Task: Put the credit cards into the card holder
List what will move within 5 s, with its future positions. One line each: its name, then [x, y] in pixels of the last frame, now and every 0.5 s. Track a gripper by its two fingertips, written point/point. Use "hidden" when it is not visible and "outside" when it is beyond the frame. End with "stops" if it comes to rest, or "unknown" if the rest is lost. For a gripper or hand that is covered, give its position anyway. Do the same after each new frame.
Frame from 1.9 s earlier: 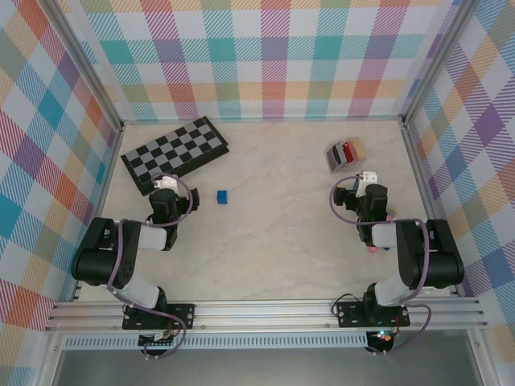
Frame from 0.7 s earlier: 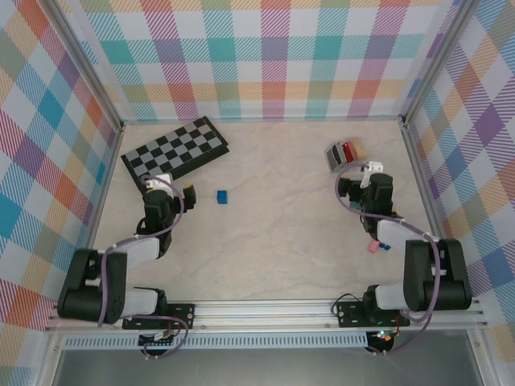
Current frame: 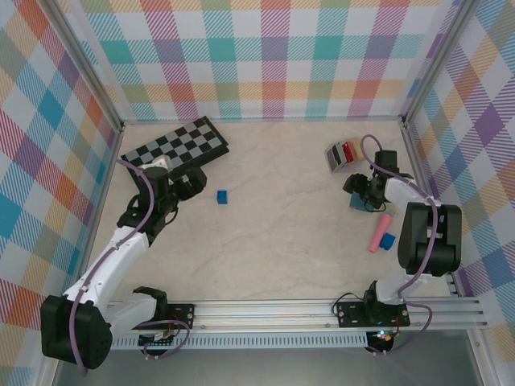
teal card holder wallet: [363, 197] [356, 201] [314, 227] [289, 242] [289, 242] [287, 244] [285, 246] [284, 247] [283, 247] [285, 243] [286, 241]
robot's left gripper: [176, 185]/[200, 173] [201, 195]/[224, 187] [213, 205]/[237, 197] [243, 221]/[263, 216] [259, 240]/[276, 232] [256, 240]/[272, 232] [253, 243]/[269, 234] [258, 247]/[271, 240] [269, 246]/[279, 241] [274, 243]/[277, 242] [278, 238]/[278, 238]
robot's right gripper: [348, 188]/[365, 198] [338, 195]/[352, 203] [289, 231]/[304, 232] [300, 223]/[310, 225] [293, 240]/[300, 242] [290, 253]/[296, 255] [294, 244]/[302, 246] [294, 248]/[300, 249] [292, 248]/[297, 249] [294, 247]/[299, 247] [287, 239]/[299, 240]

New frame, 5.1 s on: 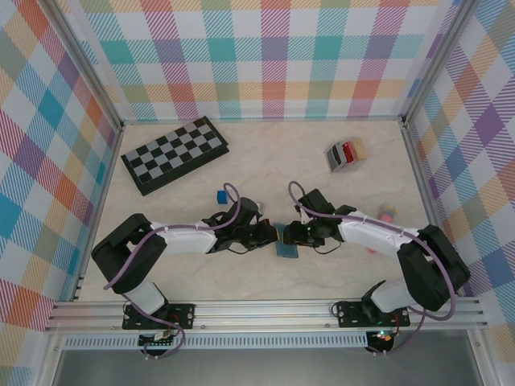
clear box of cards: [345, 154] [345, 154] [345, 154] [345, 154] [345, 154] [345, 154] [345, 154] [345, 154] [345, 154] [331, 160] [308, 170]
orange credit card: [358, 149] [358, 149] [358, 149] [358, 149] [358, 149] [358, 149] [358, 149] [358, 149] [358, 149] [344, 154] [321, 163]
robot's left gripper: [278, 238]/[278, 238] [275, 239]/[275, 239] [275, 240]/[275, 240] [274, 241]/[274, 241] [265, 242]/[269, 241] [251, 230]/[261, 227] [251, 207]/[266, 202] [266, 200]/[286, 194] [265, 200]/[285, 193] [264, 199]/[284, 192] [255, 205]/[275, 198]
robot's right gripper: [285, 240]/[297, 241] [281, 241]/[293, 241] [290, 238]/[294, 238] [304, 239]/[310, 239] [306, 240]/[314, 239] [305, 241]/[316, 240] [336, 159]/[358, 170] [357, 129]/[378, 145] [346, 131]/[364, 145] [335, 135]/[350, 147] [306, 151]/[320, 162]

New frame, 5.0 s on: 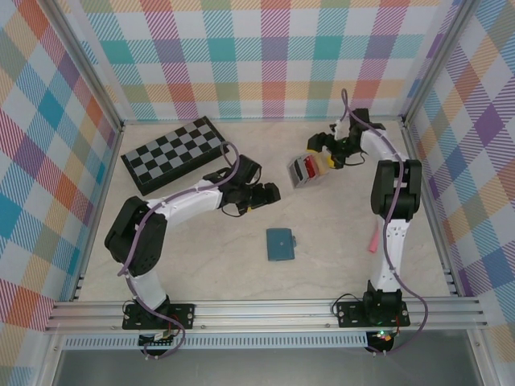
clear box of cards: [308, 170] [283, 176] [269, 184] stops
orange credit card: [321, 163] [295, 170] [281, 179] stops
robot's left gripper: [255, 205]/[275, 198] [239, 201]/[257, 190] [242, 195]/[250, 188] [251, 194]/[257, 189] [259, 200]/[264, 195] [253, 201]/[260, 195] [255, 196]/[260, 191] stops
robot's right gripper: [306, 151]/[320, 162] [280, 156]/[295, 165] [266, 173]/[281, 181] [265, 169]/[280, 178] [267, 170]/[281, 178] [278, 169]/[298, 168] [277, 174]/[296, 169] [277, 174]/[296, 166] [279, 179]/[297, 171] [280, 178]/[294, 171] [281, 175]/[289, 171]

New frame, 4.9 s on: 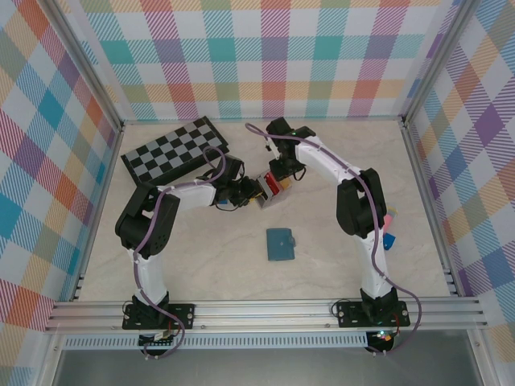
orange credit card: [281, 179] [281, 179] [281, 179] [281, 179] [281, 178] [281, 174] [284, 165] [284, 169] [283, 167] [285, 164] [289, 163]
robot's left gripper: [256, 196]/[260, 192] [256, 196]/[260, 192] [256, 196]/[260, 192] [256, 196]/[260, 192] [256, 196]/[260, 192] [256, 196]/[260, 193] [250, 198]/[259, 192] [260, 185]/[270, 172] [276, 174]/[279, 167] [281, 165]/[281, 165] [286, 163]/[286, 163]
robot's right gripper: [281, 175]/[290, 170] [282, 173]/[286, 171] [282, 173]/[286, 170] [282, 173]/[288, 169] [283, 172]/[287, 169] [281, 170]/[282, 169] [283, 161]/[283, 161] [291, 173]/[291, 173] [289, 163]/[290, 164] [290, 163]/[292, 165] [293, 163]/[294, 165]

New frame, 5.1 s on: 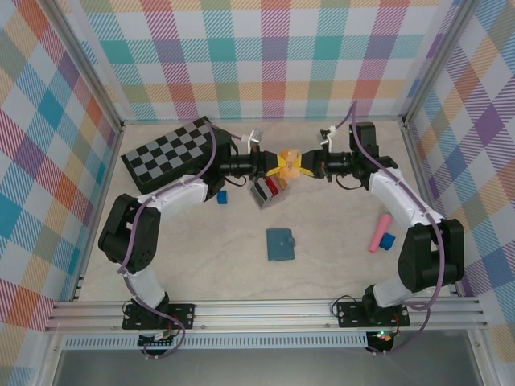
orange credit card: [290, 163] [288, 198] [287, 239] [304, 237] [309, 238] stops
robot's left gripper: [286, 165]/[286, 165] [254, 198]/[265, 190] [246, 230]/[261, 223] [258, 231]/[276, 228] [264, 233]/[287, 232] [264, 235]/[292, 237] [263, 238]/[290, 240] [263, 234]/[285, 236] [250, 240]/[267, 240] [250, 236]/[271, 236] [255, 234]/[272, 234]
robot's right gripper: [293, 165]/[294, 166] [292, 198]/[293, 198] [288, 239]/[288, 239] [303, 236]/[304, 236] [310, 238]/[311, 238] stops

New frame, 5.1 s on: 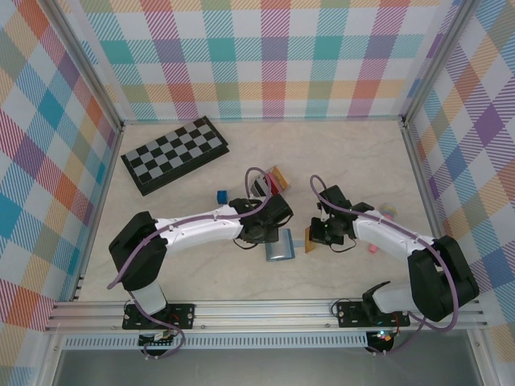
orange credit card: [311, 240] [311, 227] [306, 229] [301, 231] [295, 233] [283, 234] [279, 237] [278, 237] [283, 232] [295, 226] [304, 228]
robot's left gripper: [258, 234]/[270, 234] [259, 231]/[259, 231] [264, 229]/[264, 229] [263, 231]/[263, 231] [262, 232]/[262, 232] [262, 233]/[262, 233] [255, 238]/[259, 237] [242, 239]/[261, 234] [253, 240]/[263, 237] [256, 239]/[262, 238] [258, 238]/[263, 237]
robot's right gripper: [313, 238]/[314, 238] [311, 226]/[313, 227] [303, 226]/[304, 226] [301, 233]/[302, 233] [296, 232]/[297, 232] [285, 231]/[286, 232] [280, 237]/[281, 237] [280, 237]/[281, 237] [281, 235]/[281, 235] [299, 224]/[300, 224] [304, 232]/[305, 232]

